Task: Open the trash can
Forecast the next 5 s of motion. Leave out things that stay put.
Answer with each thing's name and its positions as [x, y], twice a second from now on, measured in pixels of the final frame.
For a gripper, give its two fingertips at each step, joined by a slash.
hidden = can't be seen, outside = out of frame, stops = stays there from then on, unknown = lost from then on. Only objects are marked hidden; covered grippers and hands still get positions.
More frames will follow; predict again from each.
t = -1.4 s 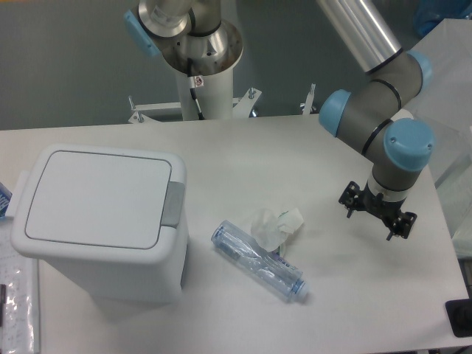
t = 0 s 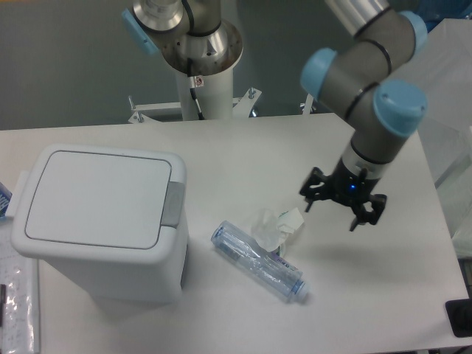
white trash can lid: [98, 199] [98, 199] [98, 199] [98, 199] [98, 199] [84, 192] [59, 178] [36, 166] [32, 163] stops
gripper: [349, 227]/[308, 209] [308, 242]/[261, 229] [281, 246]/[231, 230] [249, 238]/[196, 220] [241, 226]/[190, 211] [230, 228]/[180, 213] [230, 229]/[180, 213] [230, 230]/[180, 215] [258, 239]/[205, 223] [315, 244]/[262, 227] [354, 246]/[305, 229]

